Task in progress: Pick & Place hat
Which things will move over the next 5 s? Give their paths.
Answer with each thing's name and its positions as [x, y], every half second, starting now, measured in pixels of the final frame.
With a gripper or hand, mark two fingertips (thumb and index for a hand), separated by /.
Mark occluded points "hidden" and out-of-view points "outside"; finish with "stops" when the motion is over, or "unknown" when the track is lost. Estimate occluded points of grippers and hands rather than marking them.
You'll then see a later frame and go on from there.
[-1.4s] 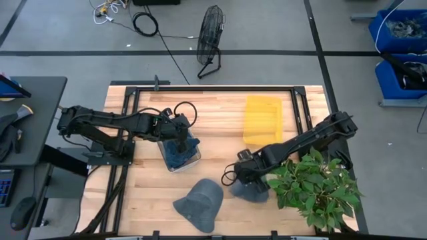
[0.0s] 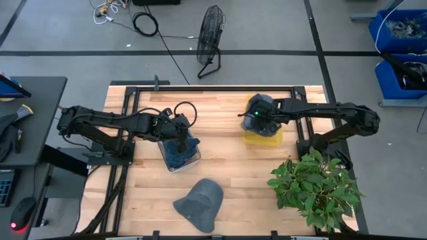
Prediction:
gray baseball cap: [200, 205] [200, 205] [200, 205] [200, 205] [200, 205] [200, 205] [200, 205] [200, 205] [204, 202] [218, 179] [228, 146]
robot's left gripper: [185, 126]/[187, 131] [185, 126]/[187, 131] [185, 126]/[187, 131] [185, 126]/[187, 131] [186, 130]/[188, 135] [198, 160]/[197, 165] [195, 190]/[194, 196] [195, 192]/[194, 198] [194, 194]/[194, 199] [213, 174]/[213, 174] [219, 135]/[219, 136]
robot's right gripper: [258, 113]/[258, 113] [268, 112]/[268, 112] [266, 118]/[266, 118] [261, 118]/[260, 116] [250, 127]/[249, 125] [243, 142]/[243, 139] [240, 144]/[240, 141] [240, 144]/[240, 141] [240, 144]/[240, 141] [244, 141]/[244, 138] [247, 133]/[246, 126]

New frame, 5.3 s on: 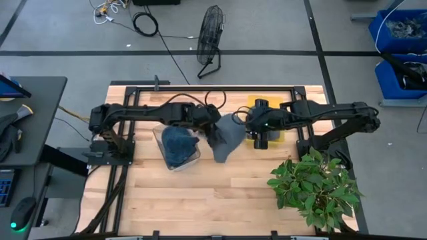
gray baseball cap: [224, 137] [226, 135] [229, 133] [231, 131] [250, 124] [268, 117] [266, 117] [264, 121] stops
robot's left gripper: [217, 127]/[217, 128] [223, 123]/[223, 123] [228, 127]/[228, 127] [228, 131]/[228, 131] [224, 123]/[225, 128] [224, 122]/[225, 128] [224, 122]/[225, 127] [223, 122]/[225, 128] [209, 108]/[211, 113] [161, 95]/[165, 100] [164, 117]/[166, 122]
robot's right gripper: [247, 131]/[247, 121] [239, 135]/[240, 125] [236, 129]/[237, 119] [240, 125]/[240, 124] [253, 122]/[253, 122] [277, 111]/[277, 111] [268, 110]/[269, 110] [267, 113]/[269, 109] [266, 106]/[269, 98] [269, 116]/[270, 108] [269, 125]/[271, 118]

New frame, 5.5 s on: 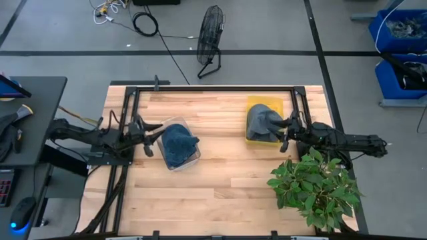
robot's left gripper: [163, 125]/[165, 130] [165, 129]/[166, 134] [168, 139]/[168, 145] stops

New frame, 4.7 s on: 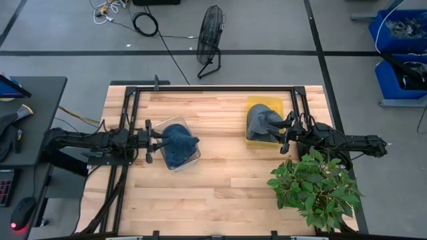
human hand: outside outside outside outside outside outside outside [4, 221]/[12, 213] [9, 213]/[20, 201] stops

